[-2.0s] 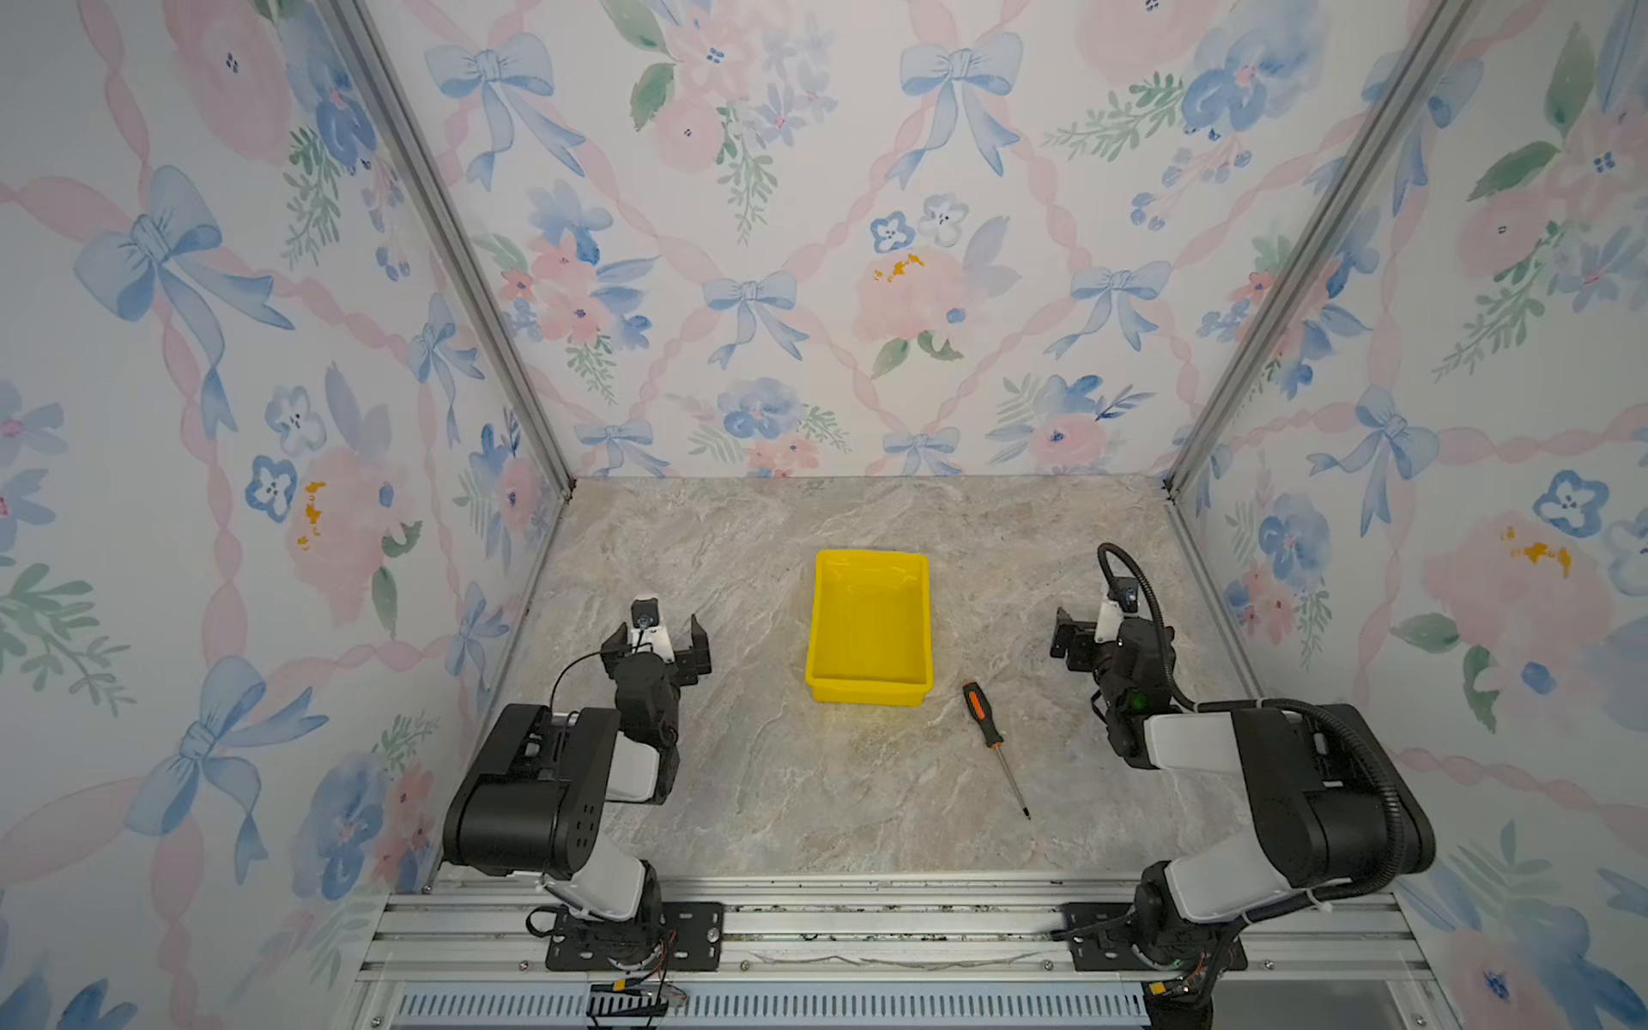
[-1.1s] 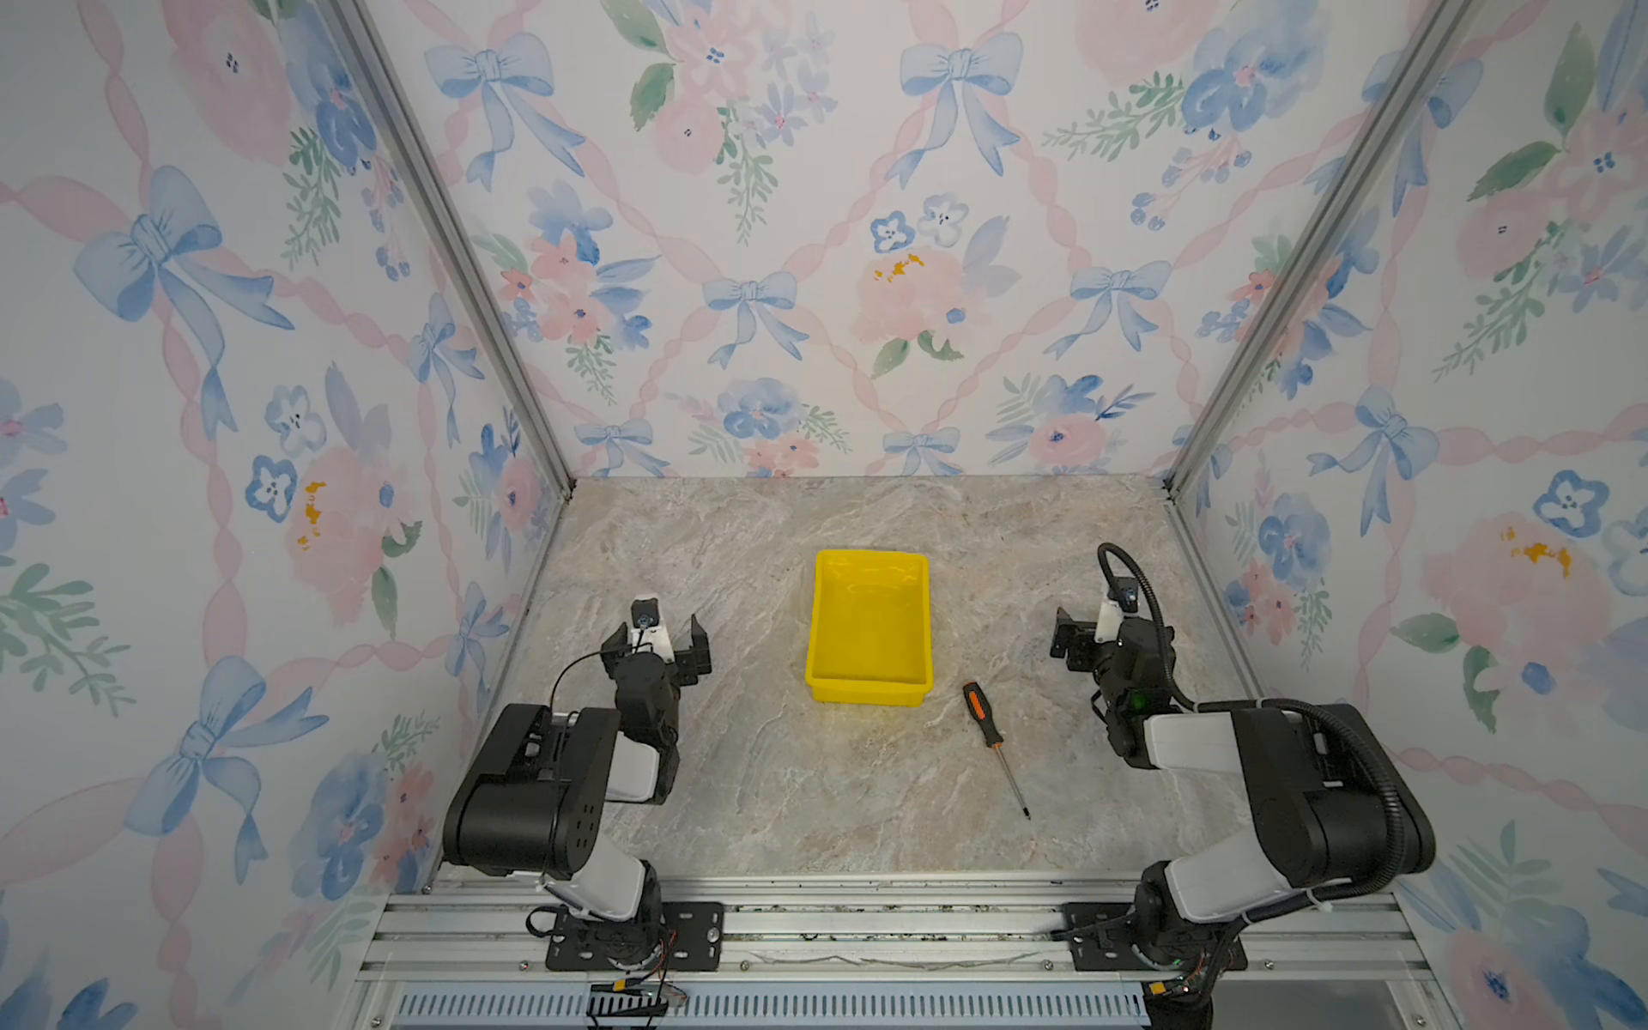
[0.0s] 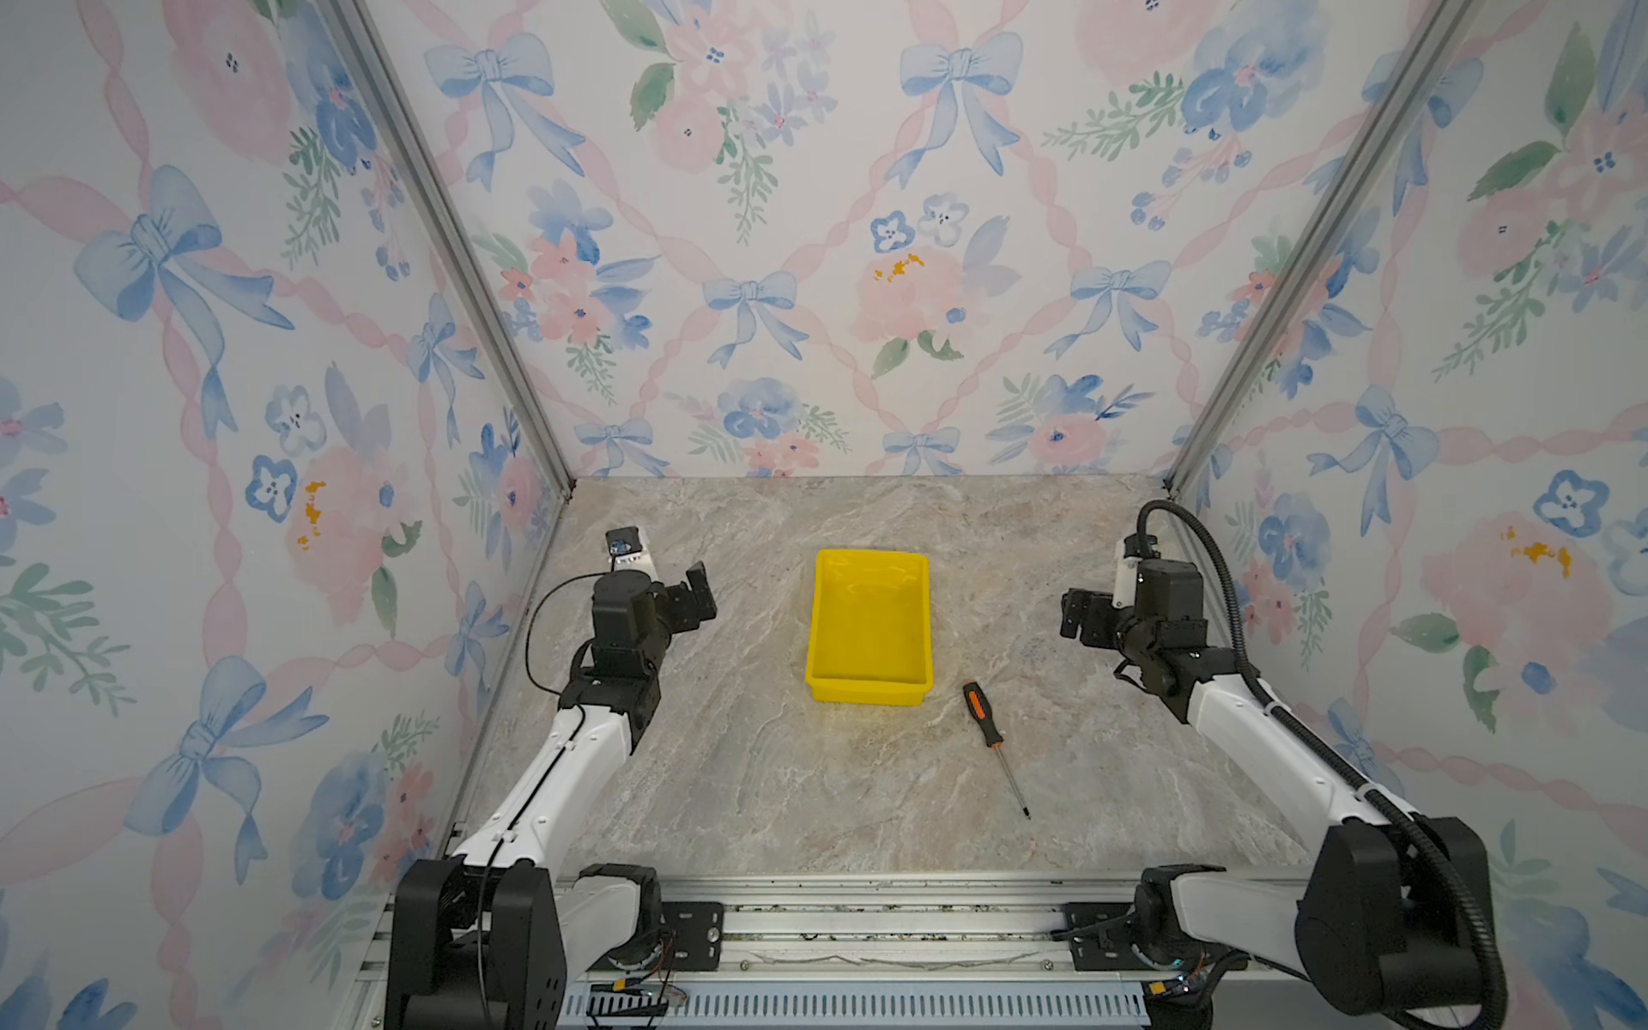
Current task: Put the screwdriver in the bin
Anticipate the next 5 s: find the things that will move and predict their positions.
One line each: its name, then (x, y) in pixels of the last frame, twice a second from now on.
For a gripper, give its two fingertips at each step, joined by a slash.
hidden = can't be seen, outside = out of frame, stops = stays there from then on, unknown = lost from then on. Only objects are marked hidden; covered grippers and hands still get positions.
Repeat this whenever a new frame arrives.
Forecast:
black and orange screwdriver: (994, 742) (994, 742) (994, 742) (994, 742) (996, 742) (1004, 732) (983, 645) (914, 613) (875, 607) (868, 617) (865, 624)
robot's left gripper: (640, 584)/(702, 569) (788, 614)/(844, 641) (837, 659)/(881, 705) (835, 666)/(878, 714) (833, 671)/(876, 718) (828, 673)/(871, 722) (806, 666)/(852, 712) (793, 664)/(842, 710) (785, 668)/(834, 713) stops
robot's right gripper: (1062, 601)/(1124, 608) (1013, 672)/(1072, 669) (975, 702)/(1032, 693) (965, 708)/(1004, 700) (969, 712)/(989, 708) (981, 702)/(998, 698) (965, 600)/(984, 599) (886, 570)/(904, 571) (864, 563)/(880, 565) (859, 586)/(875, 589) (858, 603)/(873, 606)

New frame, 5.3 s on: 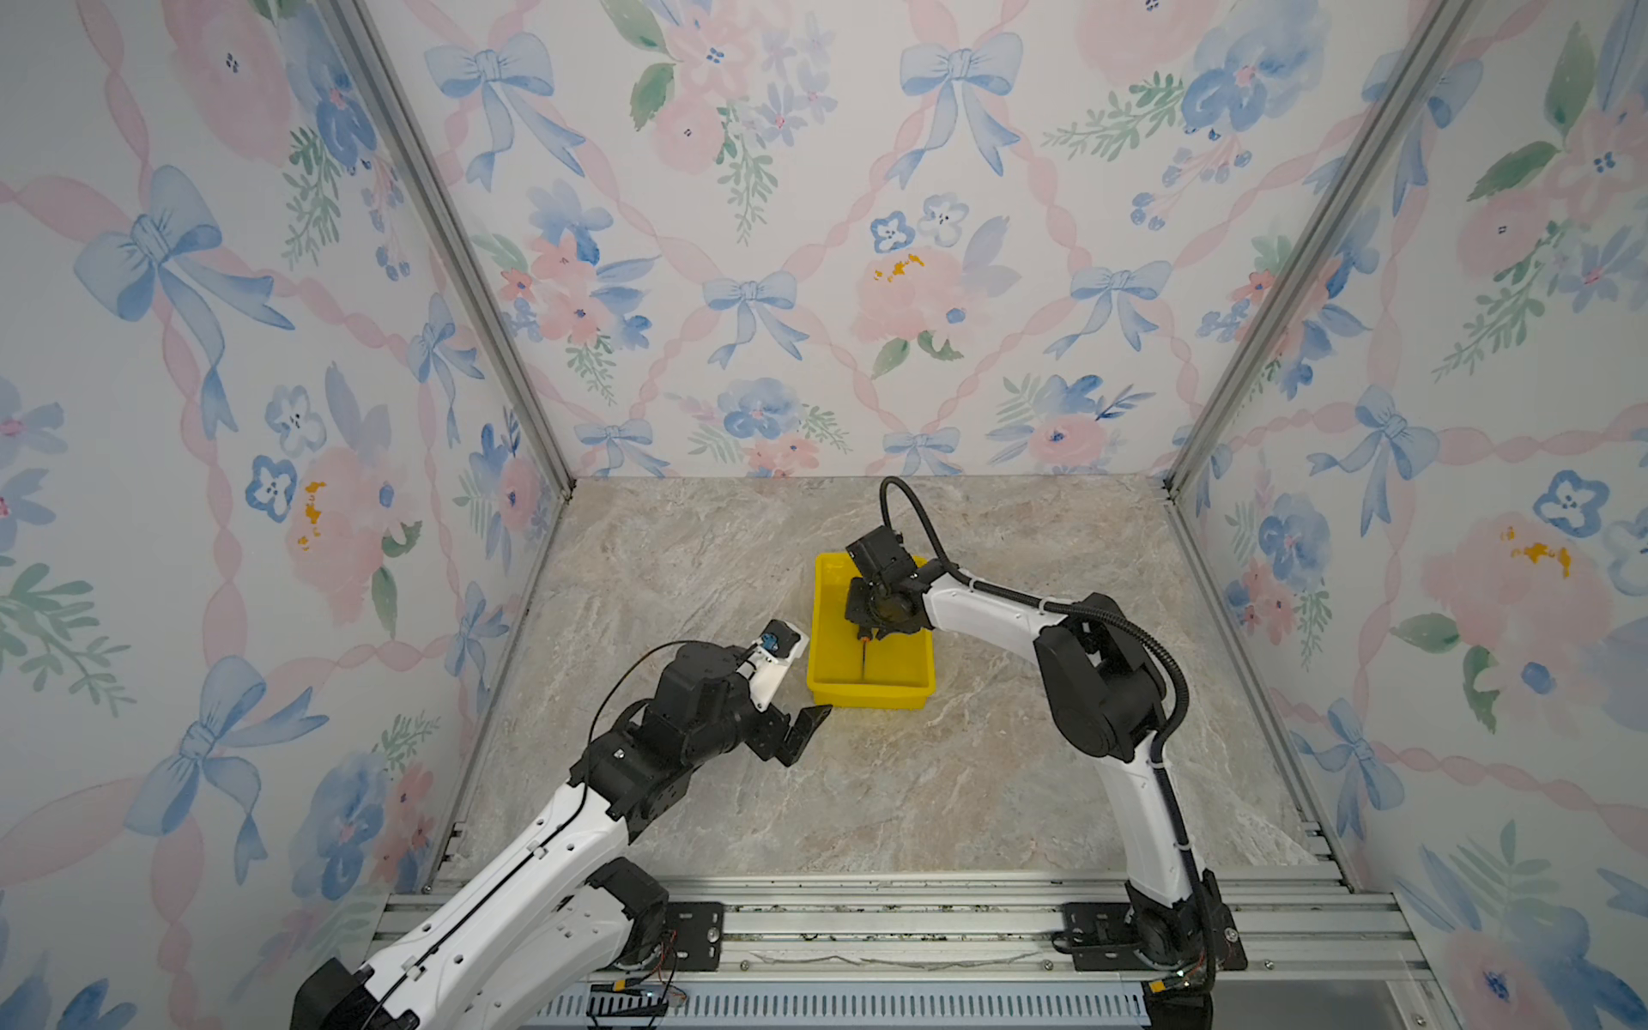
robot's left gripper: (776, 666)/(827, 708) (773, 665)/(826, 707) (767, 663)/(821, 700) (762, 650)/(819, 685) (755, 646)/(813, 679) (749, 639)/(807, 669) (712, 635)/(776, 649) (647, 645)/(716, 642) (605, 683)/(675, 672) (604, 695)/(670, 680) (618, 645)/(681, 633)
robot's right gripper: (857, 607)/(872, 610) (852, 605)/(875, 610) (846, 575)/(882, 580) (861, 553)/(905, 556) (892, 556)/(945, 556) (931, 580)/(996, 573) (1008, 595)/(1077, 597) (1068, 620)/(1137, 630) (1065, 659)/(1132, 656) (1076, 664)/(1143, 666) (1068, 621)/(1132, 625)

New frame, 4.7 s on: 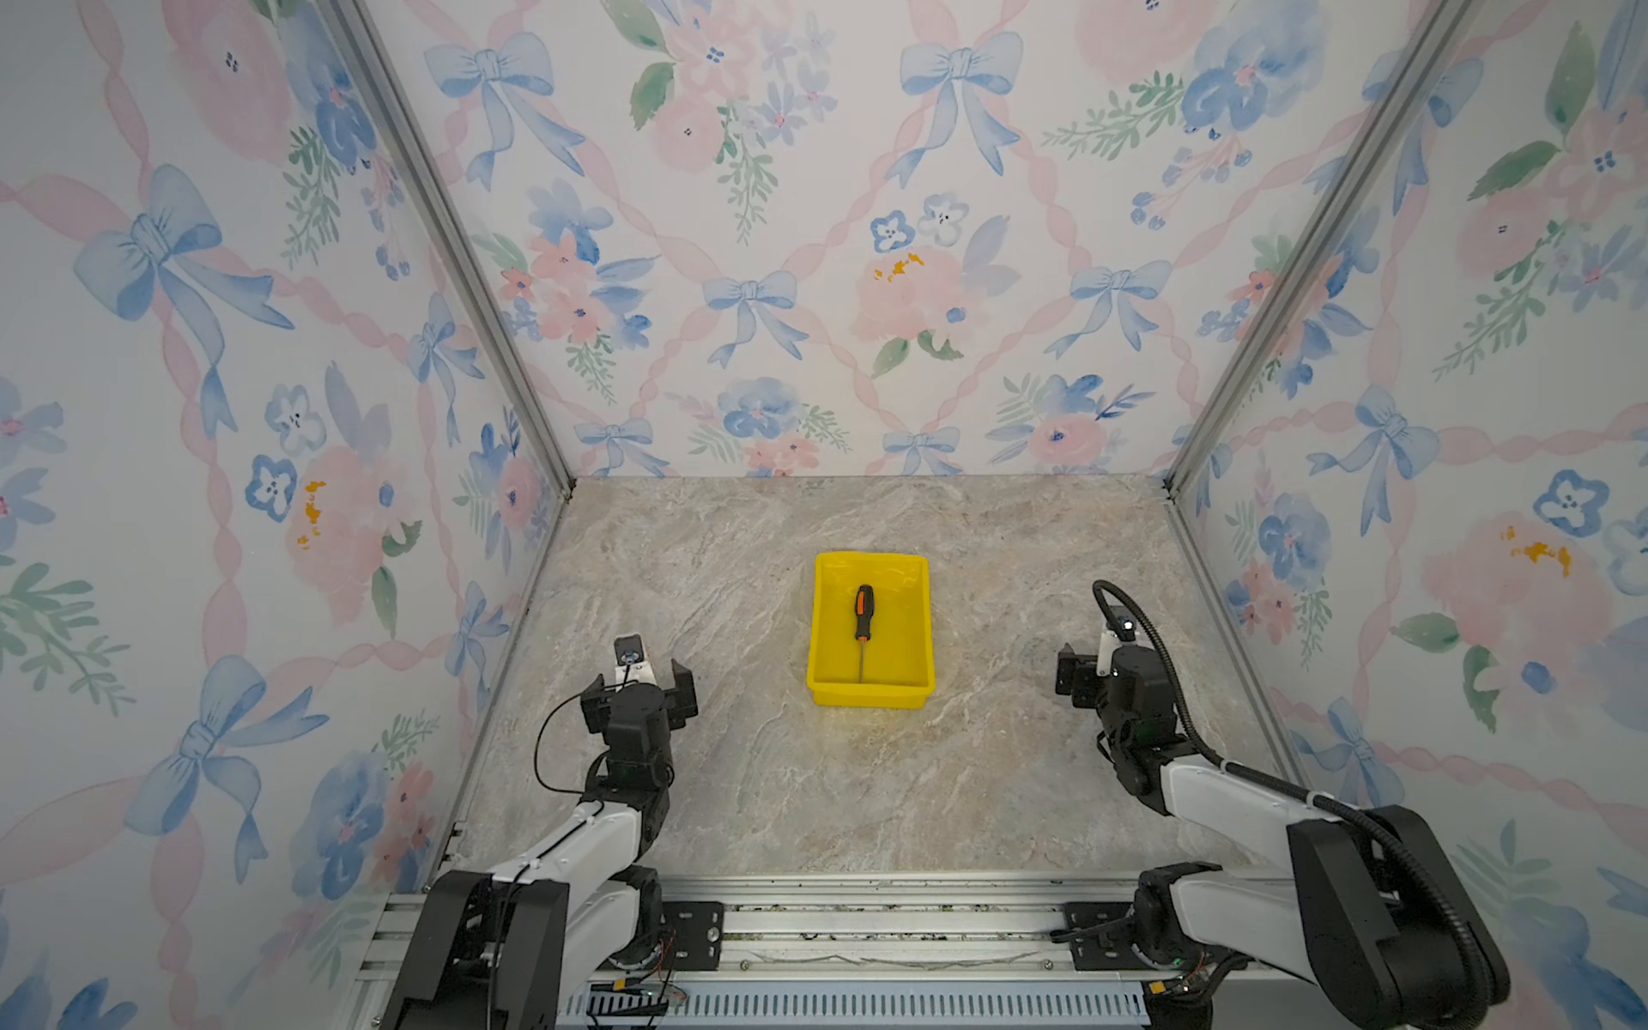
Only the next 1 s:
robot's left gripper: (606, 679)/(671, 665) (623, 633)/(685, 623) (631, 631)/(692, 623)

